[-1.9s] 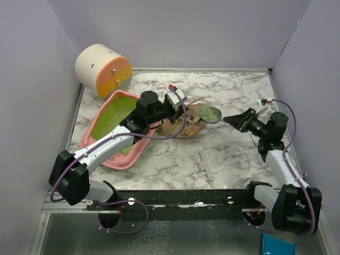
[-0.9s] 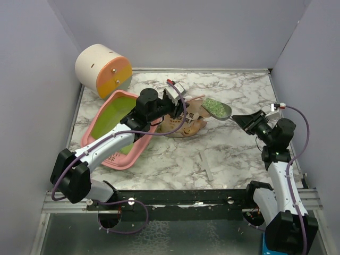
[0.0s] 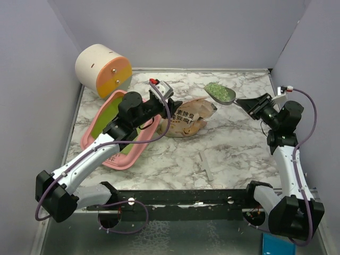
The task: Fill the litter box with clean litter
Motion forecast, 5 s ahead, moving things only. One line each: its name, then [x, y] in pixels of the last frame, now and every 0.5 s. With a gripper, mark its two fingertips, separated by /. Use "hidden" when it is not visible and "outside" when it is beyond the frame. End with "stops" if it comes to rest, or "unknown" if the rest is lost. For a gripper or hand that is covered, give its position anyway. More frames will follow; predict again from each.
metal scoop: [222, 94] [219, 78] [186, 84] [153, 90] [130, 93] [132, 91] [133, 89] [134, 91] [132, 97] [131, 102] [134, 100]
robot's left gripper: [175, 93]/[182, 101] [164, 101]/[172, 109] [159, 107]/[167, 115] [154, 109]/[162, 118] [151, 110]/[159, 118] [149, 112]/[157, 121] [148, 112]/[157, 121] [148, 113]/[156, 122] [148, 115]/[156, 124] stops
robot's right gripper: [238, 100]/[239, 102] [236, 83]/[237, 84] [204, 78]/[205, 79] [166, 80]/[168, 80] [146, 89]/[148, 88] [142, 83]/[145, 81] [143, 84]/[146, 82] [145, 78]/[148, 75] [145, 81]/[148, 77] [140, 99]/[143, 95] [142, 98]/[145, 94]

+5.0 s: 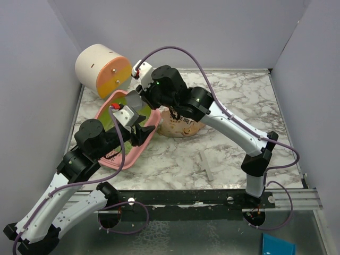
metal scoop: [134, 100] [166, 81] [215, 77] [215, 96] [207, 108] [204, 115] [203, 120] [201, 122] hidden hidden hidden
brown paper litter bag: [185, 118] [185, 118] [185, 118] [184, 118] [184, 120] [183, 123] stops
robot's left gripper: [148, 117]/[156, 126] [151, 117]/[159, 126] [170, 99]/[178, 112] [179, 110]/[179, 111] [175, 113]/[175, 114] [176, 122]/[176, 122] [178, 126]/[178, 126] [180, 127]/[180, 127] [183, 125]/[183, 125] stops
robot's right gripper: [142, 98]/[145, 94] [173, 79]/[177, 77] [233, 71]/[238, 70] [225, 96]/[230, 95] [214, 104]/[218, 102] [207, 110]/[210, 108] [205, 116]/[208, 114] [200, 120]/[203, 118] [195, 121]/[198, 120] [197, 123]/[199, 122] [198, 119]/[200, 120]

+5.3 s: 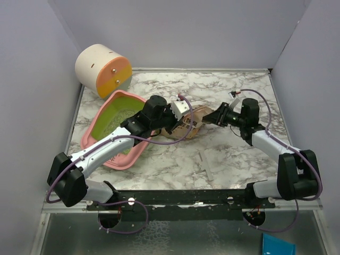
metal scoop: [195, 123] [208, 115] [210, 118] [211, 117] [214, 111] [218, 103] [221, 95] [197, 93] [159, 97] [124, 104] [131, 102]
robot's left gripper: [183, 122]/[183, 123] [181, 118]/[182, 119] [181, 117]/[181, 118] [181, 115]/[181, 115] [180, 110]/[181, 111] [180, 110]/[180, 110] [177, 106]/[180, 108] [162, 105]/[168, 110] [144, 110]/[151, 115] [111, 111]/[118, 113] [85, 116]/[92, 116]
robot's right gripper: [203, 118]/[205, 118] [219, 115]/[220, 116] [222, 122]/[223, 123] [224, 124]/[224, 124] [229, 120]/[230, 121] [232, 118]/[233, 119] [237, 102]/[239, 104] [233, 85]/[234, 86] [195, 76]/[196, 76] [143, 96]/[145, 95] [139, 109]/[141, 106]

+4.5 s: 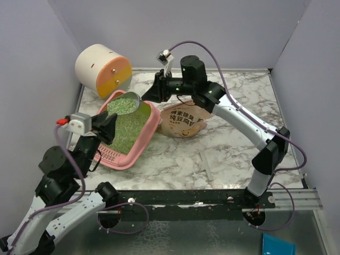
metal scoop: [124, 104] [131, 102] [138, 101] [144, 103] [149, 108] [170, 105] [194, 99] [218, 92] [240, 69] [226, 88] [220, 100]
robot's left gripper: [110, 111]/[117, 113] [85, 116]/[92, 116] [87, 116]/[95, 116] [96, 114]/[104, 114] [98, 114]/[107, 114] [133, 102]/[149, 109] [164, 96]/[175, 107] [169, 95]/[177, 106] [170, 96]/[178, 107] [174, 100]/[179, 111] [177, 108]/[178, 108]
robot's right gripper: [143, 97]/[145, 95] [139, 109]/[141, 106] [147, 98]/[150, 95] [151, 99]/[154, 96] [151, 105]/[154, 101] [229, 73]/[234, 71] [246, 108]/[251, 106] [228, 91]/[233, 89] [249, 67]/[253, 67] [241, 92]/[245, 92] [227, 100]/[230, 99]

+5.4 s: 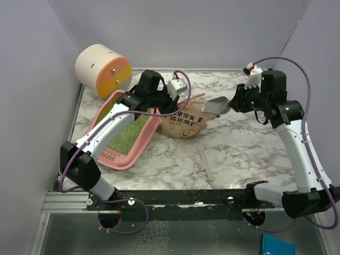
metal scoop: [217, 106] [219, 109] [212, 114] [207, 114] [205, 115] hidden hidden hidden [199, 123] [208, 114] [212, 115]
robot's right gripper: [230, 104]/[233, 103] [232, 108]/[236, 107] [224, 110]/[228, 109] [212, 109]/[215, 108] [204, 114]/[207, 112] [197, 117]/[200, 116] [192, 119]/[195, 118] [197, 121]/[199, 121] [206, 119]/[207, 119] [220, 117]/[220, 117] [227, 119]/[228, 119]

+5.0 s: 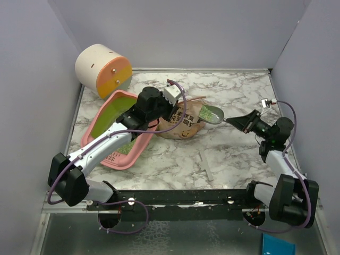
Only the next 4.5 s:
metal scoop: [212, 115] [217, 112] [221, 103] [214, 83] [168, 81] [128, 101] [136, 105] [153, 95] [175, 82] [230, 83]
robot's left gripper: [179, 107]/[179, 107] [178, 107]/[178, 107] [175, 100]/[181, 106] [158, 99]/[166, 105] [123, 105]/[133, 110] [101, 109]/[111, 112] [98, 112]/[108, 114] [99, 113]/[109, 115] [106, 112]/[117, 115] [121, 109]/[131, 112]
robot's right gripper: [227, 119]/[228, 119] [234, 119]/[235, 120] [238, 112]/[238, 113] [237, 88]/[238, 89] [186, 76]/[187, 76] [140, 98]/[143, 96] [143, 100]/[146, 98] [148, 98]/[152, 94] [157, 90]/[161, 87] [241, 84]/[244, 85]

